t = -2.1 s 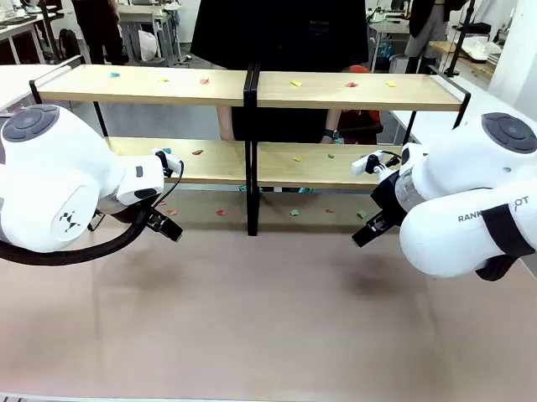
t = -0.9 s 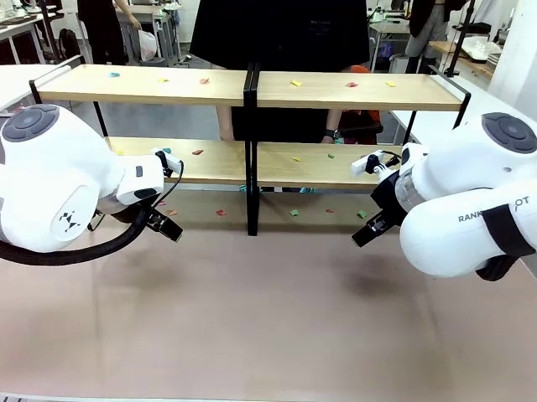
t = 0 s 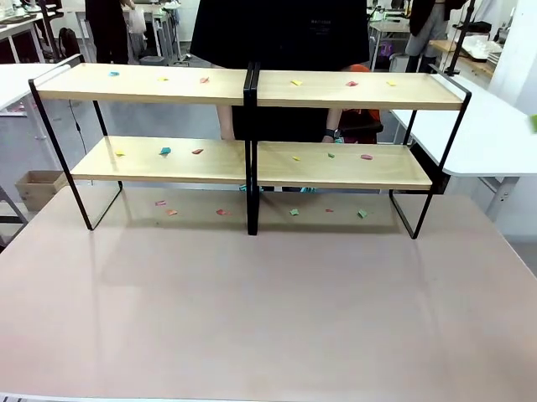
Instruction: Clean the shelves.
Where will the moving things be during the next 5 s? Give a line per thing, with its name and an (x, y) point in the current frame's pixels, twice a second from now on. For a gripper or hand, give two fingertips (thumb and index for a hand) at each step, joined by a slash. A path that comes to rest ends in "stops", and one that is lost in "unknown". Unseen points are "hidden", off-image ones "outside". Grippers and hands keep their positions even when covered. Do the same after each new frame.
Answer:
turquoise microfiber duster: (289, 186) (289, 186) (294, 174) (295, 141) (264, 35) (312, 4) (336, 0) (375, 7) (381, 18) (379, 18) (376, 16)
right gripper: (531, 119)/(534, 129) outside outside outside outside outside outside outside outside (468, 0)/(462, 25) (436, 0)/(436, 38)
hand on the right: (312, 165)/(315, 177) (312, 165)/(315, 177) (321, 154)/(324, 166) (309, 126)/(305, 142) (277, 35)/(263, 43) (300, 0)/(293, 3) (337, 0)/(329, 0) (344, 11)/(339, 21) (345, 19)/(337, 26) stops

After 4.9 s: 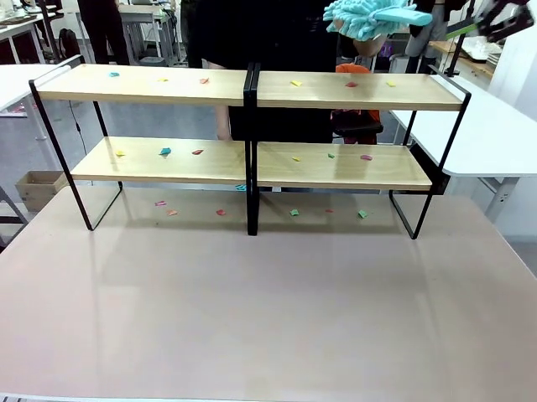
turquoise microfiber duster: (376, 16) (375, 14) (375, 11) (375, 12) (377, 10) (379, 7) hidden hidden (493, 62) (493, 64) (457, 40)
turquoise microfiber duster: (243, 180) (243, 180) (243, 180) (244, 180) (250, 180) (251, 181) (250, 174) (264, 157) (273, 157) (254, 113) (225, 13)
right gripper: (445, 0)/(446, 36) (401, 0)/(399, 47) (397, 0)/(399, 34) (389, 2)/(391, 24) (388, 3)/(391, 17) (393, 0)/(396, 13) outside outside outside outside outside
hand on the left: (236, 168)/(229, 176) (236, 168)/(229, 176) (236, 168)/(229, 176) (237, 168)/(231, 176) (244, 169)/(237, 177) (246, 175)/(240, 183) (244, 175)/(238, 183) (251, 159)/(245, 169) (235, 139)/(228, 144) (243, 83)/(236, 90) (211, 0)/(204, 7)
hand on the right: (342, 18)/(335, 24) (341, 16)/(334, 23) (341, 13)/(334, 19) (342, 15)/(335, 21) (335, 56)/(332, 65) (328, 137)/(331, 148) (322, 167)/(323, 178) (294, 148)/(290, 160) (268, 137)/(262, 144) (265, 128)/(268, 140) (346, 152)/(348, 163)

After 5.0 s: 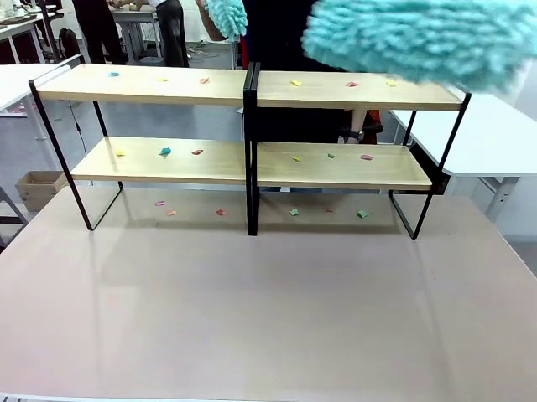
turquoise microfiber duster: (457, 40) (438, 0) (525, 0) (533, 0) (521, 5) (490, 16) (459, 28) (423, 35) (380, 36) (340, 37) (330, 53)
turquoise microfiber duster: (225, 13) (217, 36) (177, 49) (120, 49) (118, 65) (165, 106) (212, 147) (239, 173) (238, 178) (238, 165) (251, 143)
blue paper scrap: (114, 75) (114, 75) (114, 75) hidden (92, 153) stops
yellow paper scrap: (163, 80) (163, 80) (163, 80) hidden (105, 151) (108, 152) (111, 152) stops
orange paper scrap: (204, 80) (200, 81) (188, 81) hidden hidden hidden hidden (52, 223) stops
right gripper: outside outside outside outside outside outside outside (482, 51)/(495, 63) (415, 53)/(429, 62) (360, 56)/(374, 64) (344, 76)/(358, 83)
hand on the left: (211, 0)/(204, 7) (216, 7)/(203, 14) (201, 24)/(182, 25) (161, 32)/(146, 26) (154, 48)/(142, 44) (188, 87)/(178, 88) (221, 126)/(213, 131) (239, 155)/(233, 164) (234, 171)/(230, 180) (231, 145)/(227, 155) (246, 109)/(240, 118)
hand on the right: (346, 152)/(348, 163) (315, 153)/(317, 166) (317, 157)/(320, 168) (317, 157)/(320, 168) (318, 157)/(321, 168) (321, 157)/(323, 169) (323, 157)/(326, 169) (325, 162)/(327, 174) (324, 175)/(327, 186) (323, 169)/(326, 180) (327, 159)/(329, 171)

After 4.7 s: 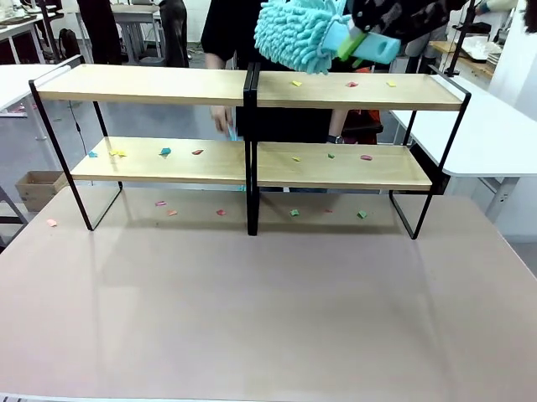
turquoise microfiber duster: (326, 37) (333, 64) (345, 79) (381, 80) (480, 74) (535, 60) (527, 68) (503, 82) (478, 96) (474, 68) (458, 56)
turquoise microfiber duster: (238, 155) (260, 136) (305, 127) (375, 133) (374, 130) (311, 140) (263, 171) (249, 174) (235, 178) (225, 126) (220, 96)
yellow paper scrap: (296, 83) (290, 83) (294, 83) (327, 84) (403, 88) (431, 91) (431, 91) hidden hidden hidden hidden
red paper scrap: (352, 85) hidden hidden hidden hidden (482, 217) (474, 251) stops
yellow paper scrap: (391, 84) hidden hidden hidden hidden (422, 178) (419, 203) stops
yellow paper scrap: (296, 158) (296, 158) (296, 158) hidden (431, 238) (438, 245) stops
green paper scrap: (331, 156) (331, 156) (331, 156) hidden hidden (395, 212) stops
pink paper scrap: (367, 157) (367, 157) (367, 157) hidden hidden (423, 207) stops
right gripper: (341, 57)/(355, 65) (347, 88)/(361, 95) (359, 107)/(372, 112) (397, 109)/(410, 114) (460, 118)/(473, 123) outside outside outside outside outside outside
hand on the left: (231, 124)/(226, 134) (256, 99)/(249, 108) (296, 91)/(287, 100) (349, 106)/(340, 117) (344, 108)/(335, 115) (289, 120)/(281, 127) (247, 147)/(239, 154) (237, 153)/(230, 161) (227, 159)/(220, 168) (216, 90)/(208, 97) (213, 55)/(205, 62)
hand on the right: (322, 162)/(325, 173) (330, 157)/(333, 169) (337, 153)/(340, 164) (341, 150)/(344, 162) (341, 151)/(343, 163) (336, 154)/(339, 165) (330, 160)/(333, 171) (328, 169)/(331, 181) (326, 179)/(329, 190) (324, 170)/(327, 181) (328, 159)/(331, 171)

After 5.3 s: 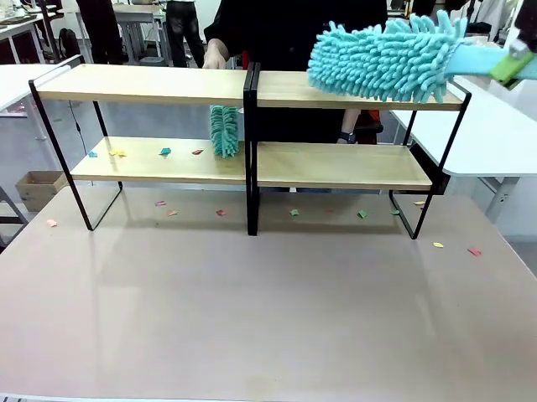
turquoise microfiber duster: (441, 61) (478, 85) (494, 56) (509, 28) (524, 0) (495, 2) (495, 8) (494, 10) (497, 38) (503, 79) (503, 86)
turquoise microfiber duster: (223, 116) (165, 123) (185, 127) (205, 130) (225, 134) hidden hidden (230, 152) (226, 138) (213, 169) (153, 177)
blue paper scrap: (92, 154) (92, 154) (91, 170) (91, 186) (90, 202) stops
yellow paper scrap: (113, 152) (113, 152) (114, 168) (116, 183) (117, 198) (117, 198) (117, 198) (117, 198) (117, 198) (117, 198) hidden
yellow paper scrap: (120, 153) (120, 153) (123, 167) (126, 181) (129, 194) (129, 194) (129, 194) (129, 194) (129, 194) (129, 194) hidden
teal paper scrap: (165, 151) (131, 153) (120, 171) (108, 188) (97, 206) stops
red paper scrap: (197, 152) hidden hidden hidden (96, 211) stops
orange paper scrap: (172, 213) (172, 213) (172, 213) (172, 213) (172, 213) (172, 213) (172, 213) (172, 213) (172, 213) (156, 213) (115, 213)
right gripper: (496, 77)/(508, 86) (524, 100)/(535, 107) outside outside outside outside outside outside outside outside outside
hand on the left: (222, 74)/(212, 81) (192, 81)/(180, 87) (199, 93)/(188, 98) (205, 104)/(197, 109) (211, 116)/(205, 120) (239, 164)/(233, 173) (233, 172)/(228, 181) (222, 128)/(214, 135) (221, 99)/(213, 105) (222, 130)/(214, 135) (187, 139)/(175, 143)
hand on the right: (331, 157)/(334, 169) (326, 157)/(329, 169) (324, 159)/(327, 170) (322, 160)/(324, 171) (320, 161)/(322, 173) (321, 163)/(323, 174) (326, 179)/(329, 190) (323, 170)/(325, 182) (323, 156)/(325, 168) (328, 154)/(329, 166) (331, 156)/(332, 168)

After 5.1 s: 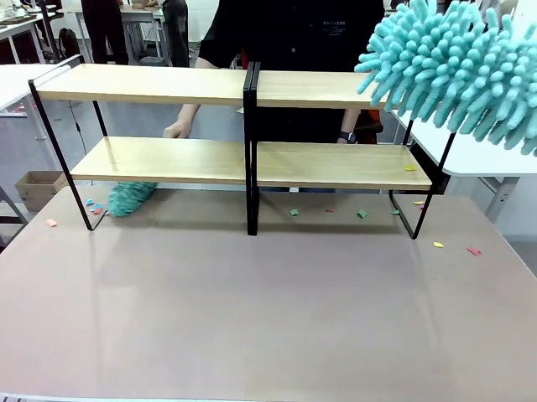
turquoise microfiber duster: (503, 88) (498, 174) (492, 259) (493, 280) (491, 278) (491, 277) (466, 263) (435, 246) (399, 229) (362, 229) (333, 226)
turquoise microfiber duster: (141, 178) (163, 168) (184, 157) (232, 172) hidden hidden hidden (261, 180) stops
teal paper scrap: (97, 206) (92, 206) (87, 207) stops
right gripper: outside outside outside outside outside outside outside (474, 260)/(484, 265) (439, 249)/(449, 254) (397, 251)/(406, 254) (360, 255)/(368, 257)
hand on the left: (180, 141)/(167, 145) (191, 136)/(178, 139) (202, 131)/(190, 133) (229, 153)/(221, 160) (237, 176)/(233, 184) (235, 183)/(228, 188) (242, 175)/(235, 181) (251, 164)/(245, 172) (256, 159)/(250, 168) stops
hand on the right: (331, 157)/(333, 168) (330, 158)/(331, 169) (328, 159)/(329, 171) (325, 160)/(327, 172) (328, 163)/(330, 175) (334, 178)/(337, 189) (339, 173)/(342, 184) (342, 163)/(345, 175) (346, 159)/(349, 171) (343, 157)/(346, 169) (341, 157)/(344, 168)

